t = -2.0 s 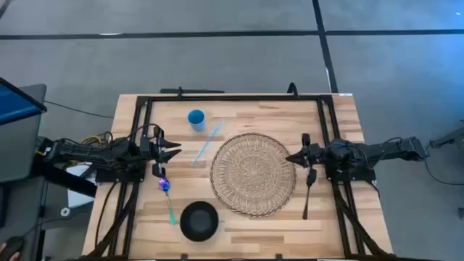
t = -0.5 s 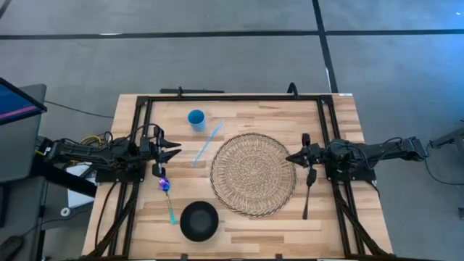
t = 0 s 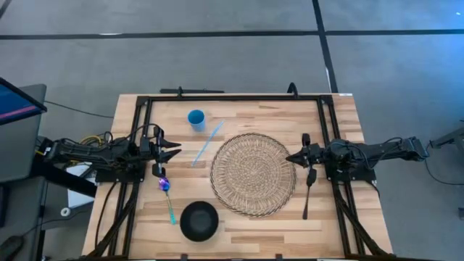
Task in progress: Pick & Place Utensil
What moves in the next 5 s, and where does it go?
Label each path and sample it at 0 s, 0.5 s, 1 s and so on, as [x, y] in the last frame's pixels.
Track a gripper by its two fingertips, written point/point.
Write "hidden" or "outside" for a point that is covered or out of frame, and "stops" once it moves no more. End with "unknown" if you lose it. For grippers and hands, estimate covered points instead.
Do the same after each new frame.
black bowl: [199, 221] [199, 221] [199, 221] [199, 221] [199, 221] [199, 221] [200, 220] [200, 219] [205, 214] [228, 194] [245, 181]
robot's left gripper: [181, 145]/[181, 150] [181, 145]/[181, 150] [181, 145]/[181, 149] [180, 144]/[180, 149] [187, 143]/[187, 147] [204, 185]/[202, 190] [206, 193]/[203, 202] [203, 201]/[201, 208] [212, 198]/[211, 198] [231, 174]/[230, 175] [246, 169]/[246, 169]
robot's right gripper: [286, 158]/[286, 158] [286, 158]/[286, 158] [287, 154]/[287, 154] [297, 131]/[297, 131] [300, 132]/[300, 130] [290, 145]/[290, 134] [291, 144]/[291, 133] [291, 143]/[291, 133] [292, 142]/[292, 133] [295, 141]/[294, 131] [296, 140]/[295, 131]

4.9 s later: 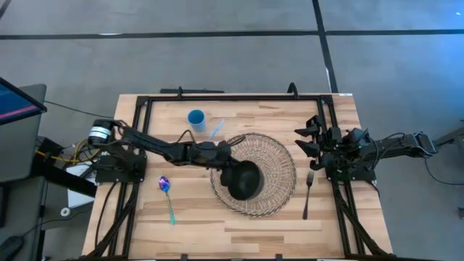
robot's left gripper: [244, 166]/[244, 166] [246, 173]/[246, 173] [245, 173]/[246, 175] [247, 171]/[247, 174] [247, 163]/[247, 166] [236, 151]/[236, 155] [224, 136]/[225, 139] [222, 131]/[223, 134] stops
robot's right gripper: [295, 140]/[295, 131] [296, 140]/[295, 131] [296, 140]/[295, 131] [296, 140]/[295, 131] [296, 140]/[295, 131] [278, 149]/[277, 140] [266, 156]/[268, 149] [276, 171]/[280, 166] [294, 196]/[301, 194] [303, 198]/[310, 197] [306, 197]/[307, 197]

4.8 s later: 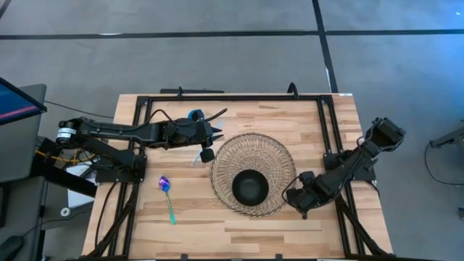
black fork: [307, 195] [301, 198] [294, 201] [269, 200] [259, 198] stops
robot's left gripper: [222, 131]/[223, 134] [222, 131]/[223, 135] [222, 131]/[223, 135] [222, 131]/[223, 135] [221, 132]/[222, 135] [221, 132]/[222, 135] [221, 132]/[222, 135] [220, 133]/[221, 136] [199, 143]/[201, 146] [185, 167]/[187, 169] [172, 188]/[177, 190]
robot's right gripper: [304, 197]/[309, 196] [305, 195]/[306, 195] [294, 200]/[294, 200] [268, 201]/[269, 201] [258, 201]/[259, 200] [256, 196]/[258, 196] [254, 192]/[256, 191] [254, 173]/[254, 173] [262, 146]/[262, 146] [252, 133]/[252, 133] [250, 114]/[250, 114]

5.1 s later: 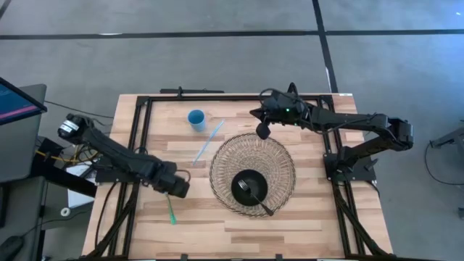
iridescent spoon: [168, 199] [168, 199] [168, 200] [171, 199] [192, 197] [207, 199] [222, 200] [234, 197] [240, 195] stops
robot's left gripper: [170, 191]/[174, 192] [168, 196]/[173, 197] [165, 199]/[170, 200] [168, 198]/[168, 199] [200, 196]/[200, 196] [221, 190]/[222, 189] [235, 199]/[236, 199] [234, 198]/[234, 198] [235, 194]/[236, 194] stops
robot's right gripper: [250, 112]/[250, 112] [248, 107]/[248, 107] [248, 107]/[248, 107] [248, 107]/[248, 107] [247, 109]/[247, 109] [245, 116]/[245, 116] [245, 118]/[245, 118] [247, 151]/[247, 151] [250, 173]/[250, 173] [248, 177]/[248, 177] [250, 172]/[250, 172]

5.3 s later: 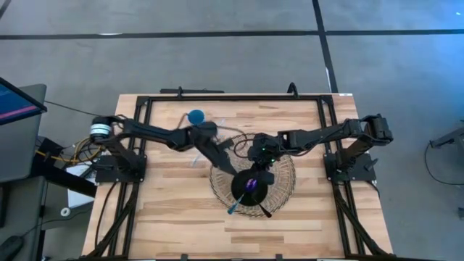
blue cup: [196, 120] hidden hidden hidden [195, 120] [204, 125] [223, 137] [234, 141] stops
robot's left gripper: [237, 176]/[238, 176] [219, 138]/[220, 139] [206, 117]/[208, 120] [202, 117]/[206, 120] [201, 121]/[203, 124] [206, 127]/[206, 128] [222, 147]/[222, 147] [238, 146]/[238, 147] [238, 151]/[238, 152] [239, 145]/[239, 148] [225, 131]/[226, 134]

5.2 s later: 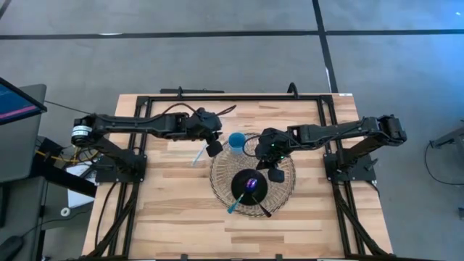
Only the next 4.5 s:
light blue plastic knife: [208, 142] [208, 142] [208, 142] [209, 141] [209, 141] [198, 142] [197, 140] [197, 137] [197, 135] [201, 131]
robot's left gripper: [220, 129]/[222, 132] [207, 126]/[209, 129] [211, 133]/[212, 135] [214, 135]/[215, 138] [214, 136]/[214, 136] [215, 126]/[215, 126] [202, 125]/[206, 128] [200, 127]/[205, 131] [204, 131]/[204, 131] [209, 121]/[209, 121]

